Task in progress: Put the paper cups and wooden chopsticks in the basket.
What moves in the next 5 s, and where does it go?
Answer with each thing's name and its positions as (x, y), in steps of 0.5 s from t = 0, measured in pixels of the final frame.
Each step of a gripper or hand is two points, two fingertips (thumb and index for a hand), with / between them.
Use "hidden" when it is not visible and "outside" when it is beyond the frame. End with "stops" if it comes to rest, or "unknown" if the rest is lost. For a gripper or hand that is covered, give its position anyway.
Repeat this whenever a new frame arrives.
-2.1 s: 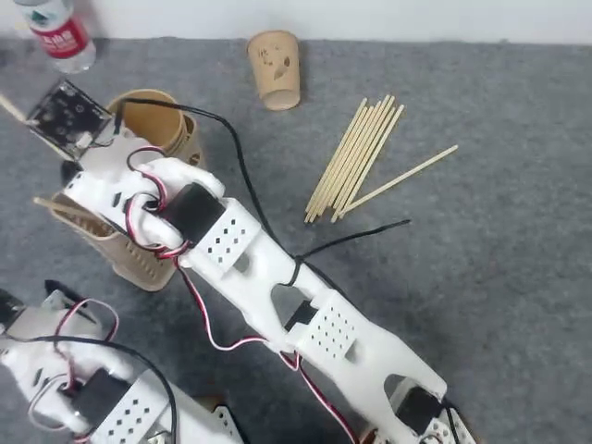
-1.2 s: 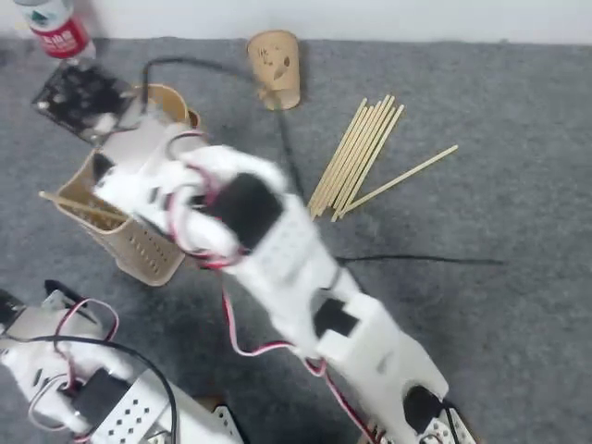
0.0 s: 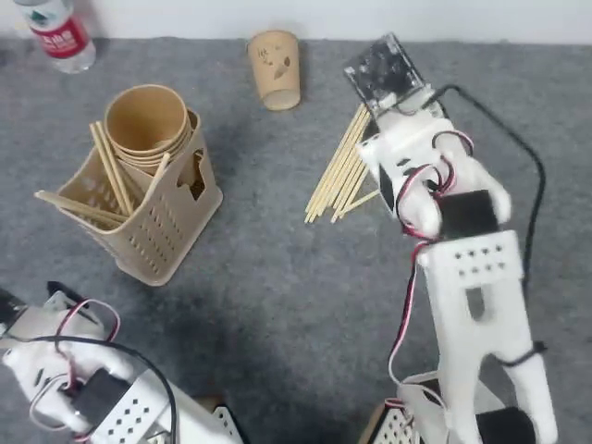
wooden chopstick: (399, 180) (399, 180) (399, 180) (397, 181) (421, 168) (403, 138) (352, 112) (380, 104) (380, 101) (374, 113) hidden
left gripper: (2, 294)/(47, 282) (6, 295)/(53, 279) (9, 296)/(56, 277) stops
right gripper: (368, 131)/(396, 120) (384, 144)/(413, 137) (394, 157)/(424, 161) (392, 168)/(414, 178) (414, 166)/(422, 172) (399, 132)/(406, 133) (356, 120)/(363, 115) (383, 114)/(389, 108) (383, 108)/(388, 102) (377, 117)/(380, 111) (380, 118)/(383, 112)

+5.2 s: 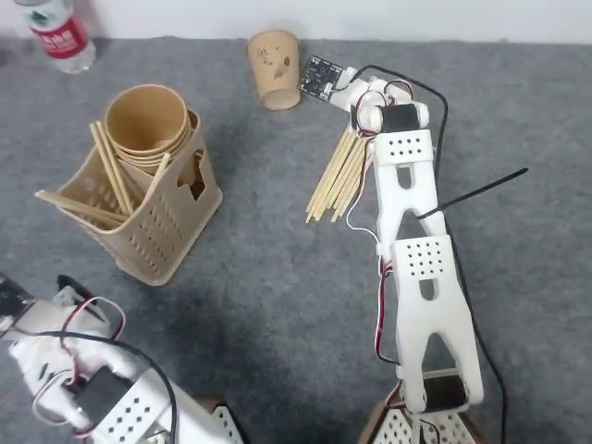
wooden chopstick: hidden hidden hidden (377, 83) (379, 75) (374, 78) (368, 85) (363, 91) stops
wooden chopstick: (346, 161) (346, 161) (346, 161) (346, 161) (346, 161) (346, 161) (346, 161) (346, 161) (346, 161) (334, 180) (334, 180)
wooden chopstick: (352, 160) (352, 160) (352, 160) (352, 160) (352, 160) (352, 160) (352, 160) (352, 160) (352, 160) (359, 161) (376, 165)
wooden chopstick: (358, 155) (358, 155) (358, 155) (358, 155) (358, 155) (358, 155) (358, 155) (358, 155) (358, 155) (362, 164) (359, 191)
wooden chopstick: (364, 158) (364, 158) (364, 158) (364, 158) (364, 158) (364, 158) (364, 158) (364, 158) (364, 158) (371, 160) (388, 168)
wooden chopstick: (368, 164) (368, 164) (368, 164) (368, 164) (368, 164) (368, 164) (368, 164) (368, 164) (368, 164) (370, 166) (389, 178)
wooden chopstick: (372, 162) (372, 162) (372, 162) (372, 162) (372, 162) (372, 162) (372, 162) (372, 162) (372, 162) (376, 164) (360, 213)
right gripper: (381, 118)/(385, 112) (407, 106)/(412, 100) (382, 85)/(389, 82) (376, 80)/(383, 79) (380, 47)/(395, 33) (381, 60)/(398, 44) (382, 86)/(398, 71) (380, 106)/(395, 92) (369, 107)/(378, 89) (370, 135)/(379, 117) (375, 168)/(388, 148)
hand on the right: outside outside (368, 433)/(396, 398) (373, 434)/(391, 409) (400, 435)/(367, 396) (407, 432)/(376, 393) (407, 428)/(395, 395) (403, 427)/(409, 397) (383, 432)/(400, 404) outside outside

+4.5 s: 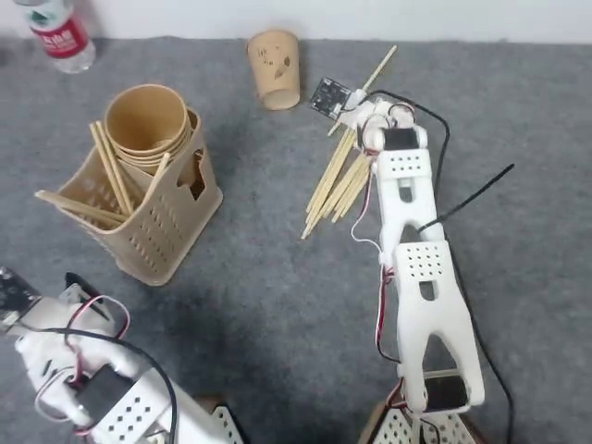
wooden chopstick: (359, 161) (376, 165) (376, 165) (376, 165) (379, 165) (388, 169) (368, 159) stops
wooden chopstick: (362, 164) (359, 191) stops
wooden chopstick: (371, 160) (388, 168) (388, 168) (388, 168) (390, 169) (396, 175) stops
wooden chopstick: (370, 166) (389, 178) (389, 178) (389, 178) (390, 178) (392, 181) (392, 181) (392, 181) (393, 185) (393, 190) (393, 190)
wooden chopstick: (376, 164) (360, 213) (360, 213) (360, 213) (360, 214) (359, 216) (358, 216) (356, 217) stops
right gripper: (370, 135)/(379, 117) (375, 168)/(388, 148) (375, 135)/(390, 118) (369, 140)/(383, 123) (379, 158)/(390, 140) (403, 150)/(414, 139) (416, 185)/(418, 165) (411, 183)/(413, 163) (409, 181)/(411, 163) (410, 178)/(413, 163) (414, 168)/(419, 155)

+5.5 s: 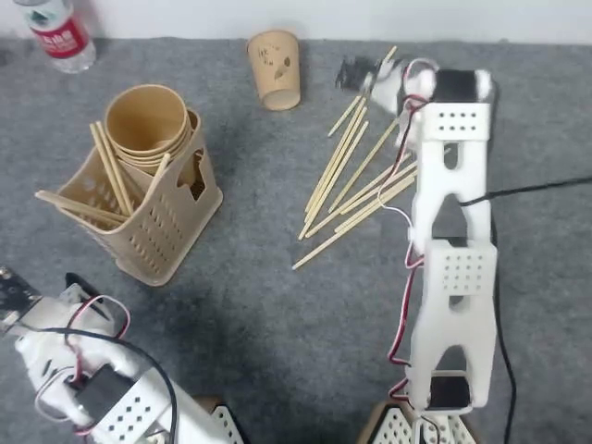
left gripper: (17, 291)/(67, 273) (0, 294)/(12, 215) (130, 137)/(188, 134) (237, 136)/(287, 137) (344, 135)/(387, 141) (341, 139)/(378, 146) (339, 142)/(369, 151) (305, 118)/(336, 128) (250, 83)/(285, 90) (245, 79)/(280, 85) (250, 74)/(279, 81)
right gripper: (418, 159)/(426, 146) (438, 168)/(453, 157) (426, 220)/(444, 211) (428, 244)/(447, 238) (431, 268)/(450, 265) (443, 269)/(462, 267) (456, 269)/(474, 270) (461, 269)/(479, 271) (461, 268)/(479, 270) (462, 266)/(480, 268) (454, 265)/(473, 266)

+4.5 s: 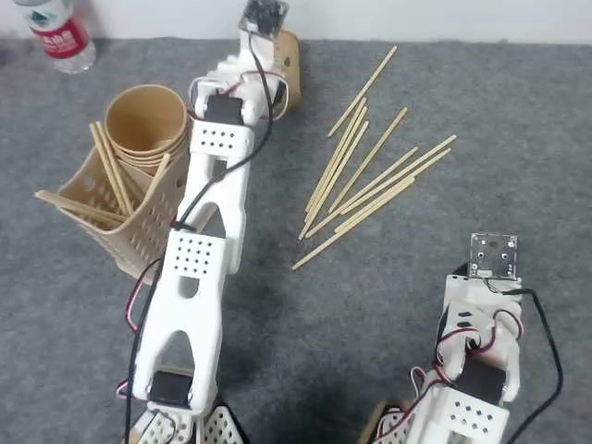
beige plastic basket: (141, 198) (137, 196) (141, 198) (136, 200) (132, 203) (131, 201) (126, 199) (120, 199) (123, 203) stops
stack of brown paper cups: (152, 135) (146, 132) (152, 135) (146, 137) (141, 139) (139, 138) (130, 134) (116, 134) (123, 140) (132, 142) (132, 142)
brown paper cup: (275, 68) (275, 68) (279, 67) (262, 72) (244, 77) (242, 82) (234, 89) (222, 97) (213, 105) (204, 112) (204, 112)
wooden chopstick: (92, 211) (87, 209) (92, 211) (86, 214) (81, 216) (80, 215) (72, 213) (63, 216) (72, 223) (80, 225) (80, 225)
left gripper: (245, 79)/(280, 85) (250, 74)/(279, 81) (263, 80)/(296, 88) (248, 91)/(277, 102) (233, 102)/(257, 117) (233, 89)/(261, 103) (225, 82)/(255, 96) (210, 85)/(238, 102) (207, 102)/(233, 122) (209, 109)/(236, 132) (198, 91)/(228, 116)
hand on the left: outside (264, 441)/(231, 414) (266, 442)/(242, 425) outside outside outside (190, 442)/(181, 424) outside outside outside outside

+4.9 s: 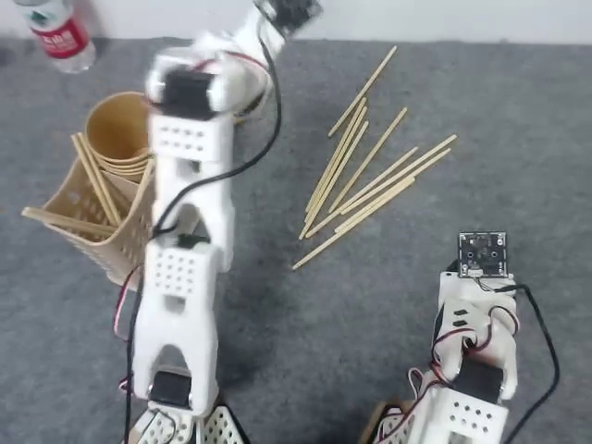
beige plastic basket: (127, 205) (127, 205) (127, 205) (126, 205) (125, 203) (123, 201) (77, 199) (50, 198) stops
stack of brown paper cups: (132, 142) (132, 142) (132, 142) (131, 142) (124, 141) (117, 140) (63, 140) (30, 139) stops
wooden chopstick: (80, 225) (80, 225) (80, 225) (80, 225) hidden hidden hidden (4, 232) hidden (4, 232) (4, 232)
left gripper: (208, 83)/(239, 111) (156, 121)/(185, 137) (103, 159)/(132, 164) (62, 188)/(90, 185) (68, 182)/(93, 184) (74, 176)/(97, 183) (28, 182)/(45, 187) (17, 156)/(36, 157) (94, 50)/(138, 35) (136, 94)/(178, 83) (163, 113)/(204, 105)
right gripper: (455, 263)/(474, 264) (453, 263)/(471, 263) (450, 263)/(469, 263) (449, 263)/(467, 263) (449, 263)/(467, 263) (449, 263)/(467, 263) (449, 263)/(467, 263) (449, 263)/(467, 263) (448, 263)/(466, 263) (442, 264)/(461, 263) (440, 265)/(459, 263)

